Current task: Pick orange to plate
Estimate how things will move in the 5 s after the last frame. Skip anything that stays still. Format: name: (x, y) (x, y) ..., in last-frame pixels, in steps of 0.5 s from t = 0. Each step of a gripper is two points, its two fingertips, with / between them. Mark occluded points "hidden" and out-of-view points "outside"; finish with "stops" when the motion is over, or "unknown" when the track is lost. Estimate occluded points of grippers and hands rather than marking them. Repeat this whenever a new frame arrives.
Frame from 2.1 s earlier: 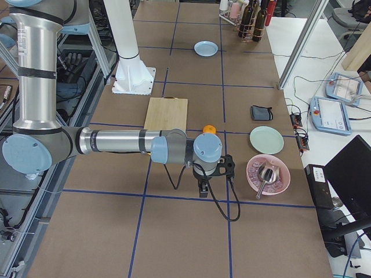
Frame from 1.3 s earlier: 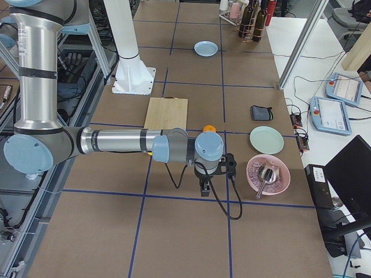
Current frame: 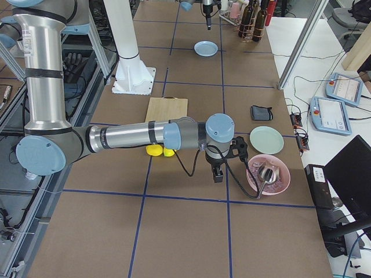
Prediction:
light blue plate: (206, 49) (206, 49) (206, 49) (206, 49) (206, 49) (206, 49) (210, 45) (214, 41) (220, 40) (223, 46) (216, 60)
robot's left gripper: (208, 25)/(209, 29) (207, 34)/(208, 39) (206, 37)/(207, 42) (205, 40)/(206, 44) (205, 41)/(205, 45) (205, 42)/(205, 45) (205, 43)/(205, 43) (210, 34)/(210, 34) (218, 32)/(218, 32) (216, 45)/(216, 46) (206, 64)/(206, 64)
robot's right gripper: (212, 158)/(216, 178) (212, 157)/(216, 177) (212, 157)/(216, 177) (212, 157)/(216, 177) (213, 156)/(216, 176) (213, 155)/(216, 175) (213, 155)/(216, 175) (213, 155)/(216, 176) (214, 154)/(217, 174) (216, 152)/(218, 172) (217, 150)/(219, 170)

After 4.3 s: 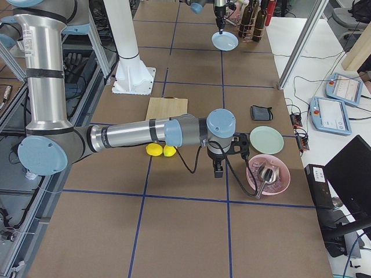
light blue plate: (225, 41) (218, 55) (212, 69) (205, 82) stops
robot's left gripper: (220, 38)/(220, 38) (208, 58)/(208, 58) (202, 71)/(203, 71) (201, 73)/(201, 73) (207, 63)/(211, 66) (213, 46)/(216, 51) (217, 28)/(219, 34) (222, 15)/(222, 23) stops
robot's right gripper: (216, 153)/(217, 173) (217, 150)/(218, 170) (217, 149)/(219, 169) (216, 149)/(218, 169) (217, 144)/(218, 163) (215, 131)/(216, 148) (214, 119)/(215, 133) (213, 118)/(215, 131) (211, 121)/(213, 133) (209, 124)/(212, 136) (208, 126)/(210, 138)

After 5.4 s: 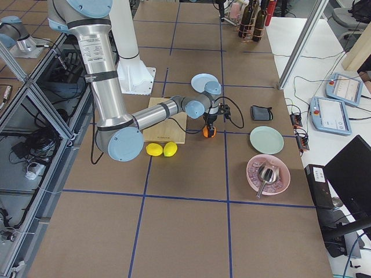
orange fruit: (209, 131) (213, 116) (216, 101) (215, 91) (210, 85) (206, 81) (206, 81) (206, 81) hidden (206, 81) (206, 81)
robot's left gripper: (222, 15)/(223, 22) (222, 14)/(223, 21) (223, 6)/(222, 14) outside/(219, 4) outside/(219, 1) outside/(219, 1) outside outside outside stops
robot's right gripper: (207, 127)/(210, 137) (212, 115)/(214, 124) (216, 92)/(218, 101) (213, 79)/(215, 87) (206, 79)/(208, 86) (205, 77)/(207, 85) (214, 68)/(216, 78) (226, 79)/(229, 91) (229, 107)/(233, 121) (220, 145)/(226, 162) (209, 178)/(215, 199)

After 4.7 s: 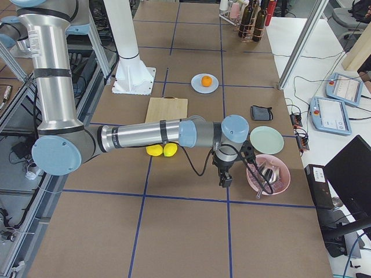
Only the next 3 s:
robot's right gripper: (215, 163)/(221, 182) (205, 183)/(210, 205) (205, 184)/(206, 206) (207, 183)/(207, 205) (208, 183)/(209, 205) stops

